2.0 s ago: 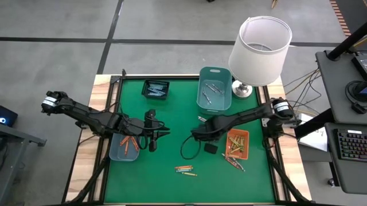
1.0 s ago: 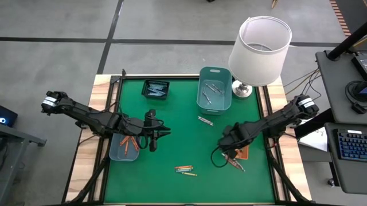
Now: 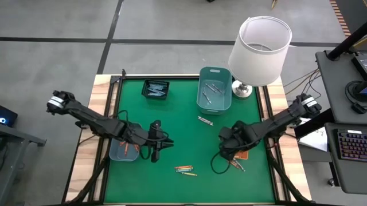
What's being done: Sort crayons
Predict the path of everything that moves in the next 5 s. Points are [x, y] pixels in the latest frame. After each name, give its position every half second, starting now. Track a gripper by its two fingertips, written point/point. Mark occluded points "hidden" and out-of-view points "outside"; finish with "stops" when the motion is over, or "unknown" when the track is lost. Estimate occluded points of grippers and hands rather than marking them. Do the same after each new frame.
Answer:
orange crayon: [183, 167] [183, 167] [183, 167] [183, 167] [183, 167] [183, 166] [182, 163] [181, 159] [174, 151] [141, 138] hidden
robot's left gripper: [173, 143]/[173, 145] [185, 152]/[185, 154] [188, 167]/[188, 169] [187, 165]/[188, 169] [186, 163]/[186, 169] [184, 161]/[185, 167] [182, 158]/[183, 163] [182, 158]/[182, 158] [178, 153]/[178, 153] [141, 138]/[141, 138] [126, 140]/[126, 140]
robot's right gripper: [226, 143]/[229, 139] [217, 151]/[218, 146] [216, 157]/[216, 152] [215, 161]/[215, 155] [214, 159]/[215, 154] stops

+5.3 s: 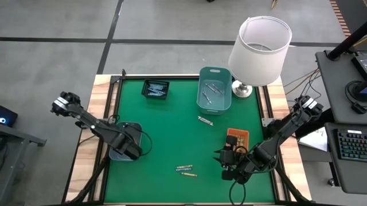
robot's left gripper: [126, 139]/[126, 139] [125, 136]/[127, 138] [130, 136]/[133, 139] [158, 139]/[160, 142] [161, 139]/[161, 142] [162, 134]/[162, 137] [166, 128]/[167, 130] stops
robot's right gripper: [214, 157]/[214, 153] [213, 157]/[214, 152] [212, 156]/[213, 152] [207, 145]/[208, 143] [203, 128]/[203, 128] [203, 124]/[204, 124] [206, 125]/[207, 124] [206, 122]/[207, 122] stops

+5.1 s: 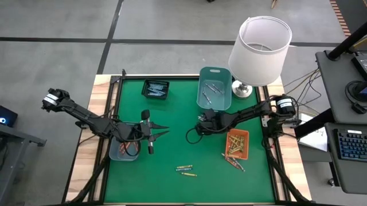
robot's right gripper: [207, 120]/[208, 120] [207, 122]/[208, 121] [206, 124]/[207, 124] [201, 126]/[202, 126] [205, 131]/[205, 129] [205, 130]/[205, 125] [206, 130]/[205, 128] [205, 130]/[204, 129] [192, 123]/[192, 123] [198, 96]/[198, 96] [210, 92]/[210, 91]

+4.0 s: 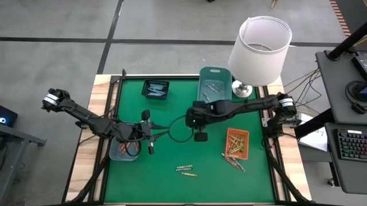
robot's left gripper: [169, 129]/[169, 131] [169, 129]/[169, 131] [169, 129]/[169, 131] [169, 129]/[169, 131] [169, 129]/[169, 131] [170, 131]/[170, 134] [175, 141]/[175, 146] [178, 154]/[177, 160] [182, 161]/[182, 168] stops
robot's right gripper: [192, 123]/[192, 123] [198, 96]/[198, 96] [210, 92]/[210, 91] [210, 95]/[211, 92] [209, 95]/[210, 92] [206, 114]/[207, 111] [207, 148]/[207, 145] [210, 168]/[210, 165] [210, 173]/[210, 170] stops

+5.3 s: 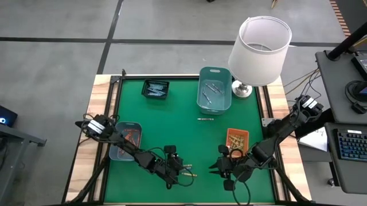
yellow crayon: [184, 166] [184, 160] [185, 157] [191, 152] [197, 156] [191, 157] [188, 157] [189, 156] [189, 157] [189, 158] hidden
robot's left gripper: [183, 160]/[184, 166] [182, 156]/[182, 161] [182, 157]/[182, 157] [189, 153]/[189, 153] [195, 154]/[195, 154] [190, 159]/[190, 159] [188, 157]/[188, 157] [188, 157]/[188, 157] [188, 157]/[188, 157] [188, 154]/[188, 157] [183, 142]/[185, 149]
robot's right gripper: [210, 172]/[209, 169] [210, 172]/[209, 169] [210, 171]/[209, 168] [204, 170]/[204, 167] [201, 175]/[201, 172] [201, 178]/[201, 175] [195, 169]/[195, 166] [193, 167]/[193, 159] [189, 162]/[190, 153] [189, 158]/[189, 158] [210, 140]/[210, 140]

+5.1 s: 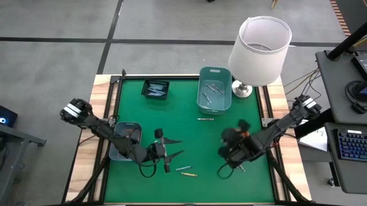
robot's left gripper: [182, 142]/[184, 150] [182, 142]/[184, 150] [182, 143]/[184, 151] [182, 150]/[182, 157] [180, 161]/[181, 168] [184, 162]/[184, 171] [185, 162]/[186, 170] [184, 161]/[185, 169] [183, 161]/[184, 164] [184, 162]/[184, 162] [191, 167]/[191, 167]
robot's right gripper: [223, 134]/[223, 133] [236, 135]/[237, 134] [231, 137]/[235, 133] [218, 145]/[220, 141] [218, 150]/[219, 146] [218, 151]/[219, 147] [218, 150]/[220, 147] [218, 150]/[220, 147] [218, 150]/[219, 147] [214, 152]/[215, 149] [205, 161]/[206, 158]

